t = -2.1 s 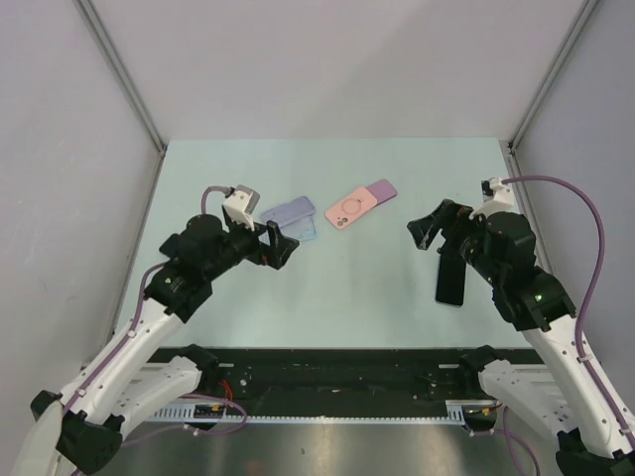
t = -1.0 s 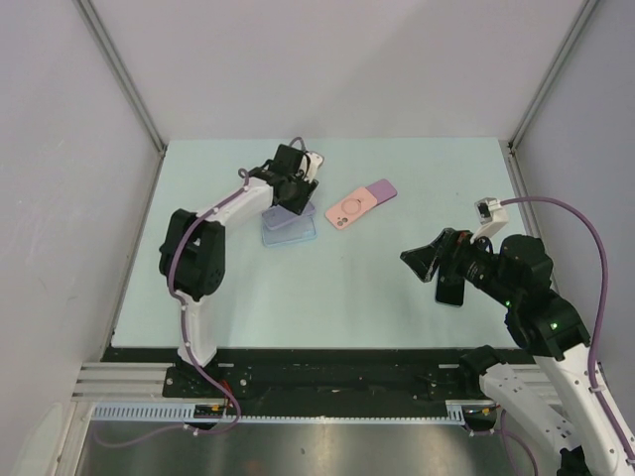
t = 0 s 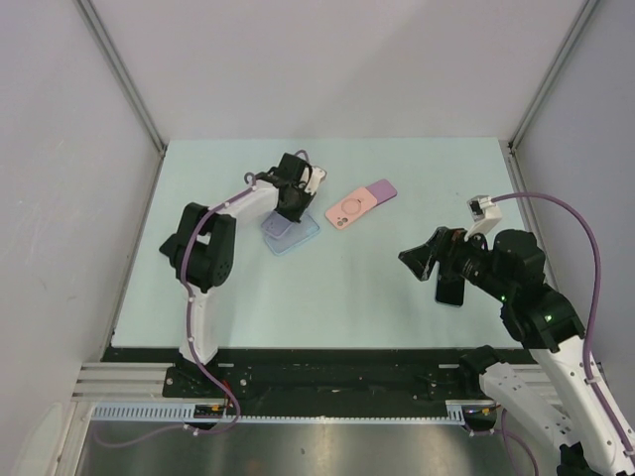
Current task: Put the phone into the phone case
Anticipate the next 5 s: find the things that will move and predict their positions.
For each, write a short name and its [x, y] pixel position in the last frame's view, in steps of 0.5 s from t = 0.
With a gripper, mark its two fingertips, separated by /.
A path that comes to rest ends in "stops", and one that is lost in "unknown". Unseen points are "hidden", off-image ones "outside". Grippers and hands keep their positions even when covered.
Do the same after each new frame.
lavender phone case: [287, 218] [294, 215] [306, 241] [318, 268] [326, 287] stops
black phone: [451, 278] [451, 278] [451, 278] [451, 278] [451, 278] [451, 278] [451, 278] [451, 278] [449, 277] [438, 277] [427, 278]
robot's left gripper: [297, 219]/[297, 219] [310, 215]/[310, 215] [332, 287]/[332, 287] [334, 298]/[335, 300] [326, 237]/[343, 270] [275, 233]/[308, 255] [265, 242]/[298, 261] [269, 246]/[300, 265] [276, 257]/[306, 269] [270, 276]/[292, 271] [288, 295]/[299, 293]
robot's right gripper: [400, 254]/[427, 250] [407, 255]/[436, 255] [413, 260]/[443, 264] [430, 253]/[462, 263] [427, 250]/[462, 262] [437, 253]/[471, 263] [434, 265]/[466, 272] [437, 267]/[468, 274] [437, 269]/[462, 274] [422, 270]/[447, 274] [415, 269]/[440, 272]

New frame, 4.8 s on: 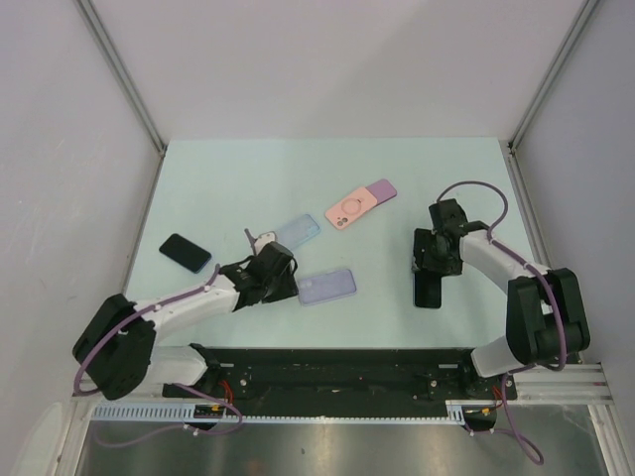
lavender phone case: [326, 287] [330, 286] [347, 300] [353, 308] [352, 309] [352, 309] [352, 309] [352, 309] [353, 309] [358, 307] [363, 302]
black phone: [428, 279] [427, 277] [427, 277] [422, 276] [401, 282] [376, 296] [359, 304] [357, 305] [354, 306] [358, 303] [362, 298]
robot's left gripper: [281, 292]/[296, 288] [302, 291]/[304, 291] [318, 287]/[318, 287] [334, 268]/[349, 280] [282, 249]/[313, 254] [262, 272]/[291, 268] [262, 273]/[291, 269] [261, 273]/[290, 268] [261, 273]/[290, 268] [261, 273]/[290, 268] [274, 278]/[298, 273]
robot's right gripper: [415, 271]/[440, 274] [415, 267]/[440, 270] [415, 269]/[440, 272] [415, 267]/[439, 270] [387, 276]/[410, 273] [359, 289]/[381, 279] [346, 303]/[366, 289] [343, 306]/[361, 290] [338, 309]/[354, 291] [341, 303]/[360, 287] [346, 294]/[367, 283]

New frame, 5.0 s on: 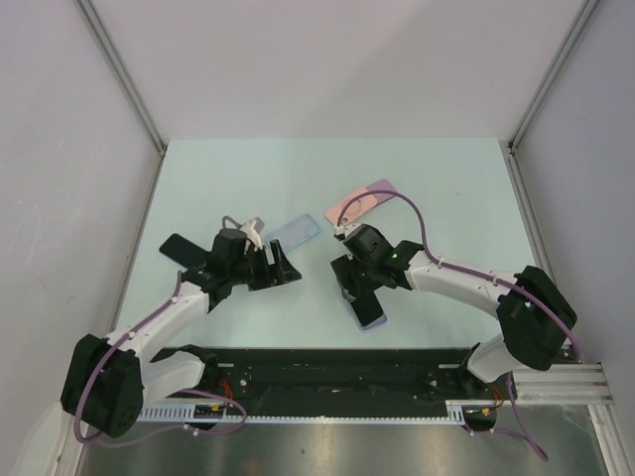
black phone: [362, 297] [365, 300] [367, 302] [368, 302] [369, 301] [370, 303] [369, 304] [369, 307] [370, 309] stops
robot's left gripper: [278, 280]/[299, 275] [310, 287]/[324, 283] [328, 286]/[339, 283] [340, 284]/[349, 281] [346, 284]/[347, 284] [345, 283]/[345, 283] [345, 283]/[345, 283] [331, 276]/[336, 275] [320, 280]/[334, 278] [339, 298]/[348, 298] [348, 301]/[349, 301]
robot's right gripper: [346, 294]/[367, 283] [350, 297]/[371, 286] [353, 299]/[375, 288] [354, 299]/[376, 288] [356, 297]/[378, 287] [355, 300]/[377, 290] [354, 301]/[376, 291] [356, 306]/[378, 296] [356, 300]/[382, 290] [367, 305]/[389, 300] [361, 308]/[379, 305]

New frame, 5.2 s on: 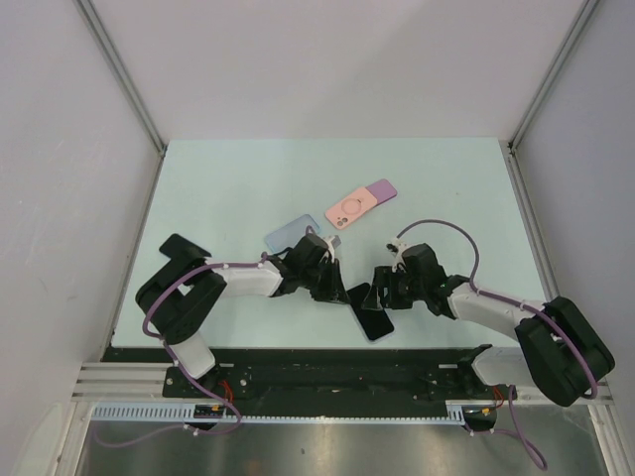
lavender phone case: [370, 312] [368, 314] [366, 314] [363, 304] [361, 296] [360, 300] [357, 310] [355, 319] [355, 319] [354, 315] [353, 309]
black phone: [370, 312] [368, 314] [366, 314] [363, 304] [361, 296] [360, 300] [357, 310] [355, 318] [355, 319] [354, 315] [353, 309]
robot's left gripper: [348, 302]/[349, 302] [349, 303]/[350, 303] [349, 305]/[350, 305] [340, 306]/[350, 305] [337, 293]/[344, 292] [340, 284]/[341, 283] [343, 286]/[343, 286] [343, 297]/[343, 297] [343, 295]/[343, 295] [341, 296]/[341, 296] [337, 294]/[343, 295]
robot's right gripper: [362, 305]/[378, 305] [364, 307]/[376, 308] [365, 304]/[372, 307] [364, 299]/[365, 299] [362, 280]/[363, 280] [359, 291]/[359, 291] [359, 293]/[360, 292] [358, 285]/[358, 284] [357, 286]/[360, 285] [358, 288]/[358, 288] [360, 277]/[360, 277]

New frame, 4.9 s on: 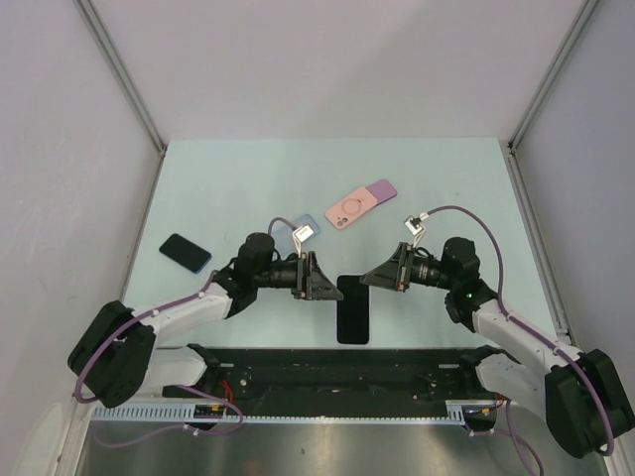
lavender phone case: [353, 309] [354, 305] [358, 301] [362, 295] [367, 291] [374, 291] stops
light blue phone case: [292, 234] [292, 234] [292, 234] [292, 234] [292, 234] [292, 234] [292, 234] [292, 234] [297, 250] [303, 274] [304, 279]
black phone: [353, 309] [354, 305] [358, 301] [362, 295] [367, 291] [374, 290] stops
robot's left gripper: [336, 294]/[343, 295] [345, 294]/[345, 294] [347, 289]/[347, 289] [341, 282]/[348, 281] [302, 246]/[325, 246] [278, 232]/[302, 231] [275, 221]/[298, 222] [270, 230]/[290, 232] [280, 246]/[282, 246] [291, 288]/[291, 288] [258, 278]/[287, 264]
robot's right gripper: [360, 279]/[360, 279] [360, 276]/[363, 277] [361, 286]/[366, 287] [367, 285]/[367, 285] [378, 280]/[378, 280] [383, 277]/[386, 279] [386, 272]/[398, 278] [385, 263]/[404, 271] stops

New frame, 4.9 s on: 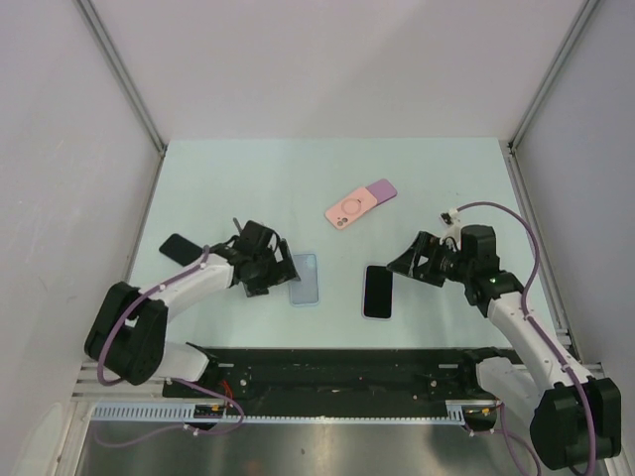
black phone with blue edge: [185, 253] [185, 253] [185, 253] [185, 253] [185, 253] [185, 253] [192, 257] [192, 257] [192, 257] [192, 257] [207, 275]
robot's left gripper: [268, 289]/[296, 277] [201, 257]/[226, 235] [185, 268]/[206, 244] [182, 268]/[202, 245] [182, 268]/[199, 247] [183, 269]/[199, 247] [203, 281]/[213, 263] [189, 275]/[205, 246] [181, 268]/[198, 243] [186, 271]/[201, 249] [200, 285]/[211, 264]
robot's right gripper: [388, 266]/[407, 272] [389, 266]/[408, 272] [388, 268]/[406, 272] [385, 269]/[403, 272] [378, 271]/[396, 275] [367, 278]/[387, 281] [347, 284]/[368, 286] [325, 289]/[346, 290] [328, 278]/[350, 279] [329, 278]/[351, 280] [321, 284]/[343, 285]

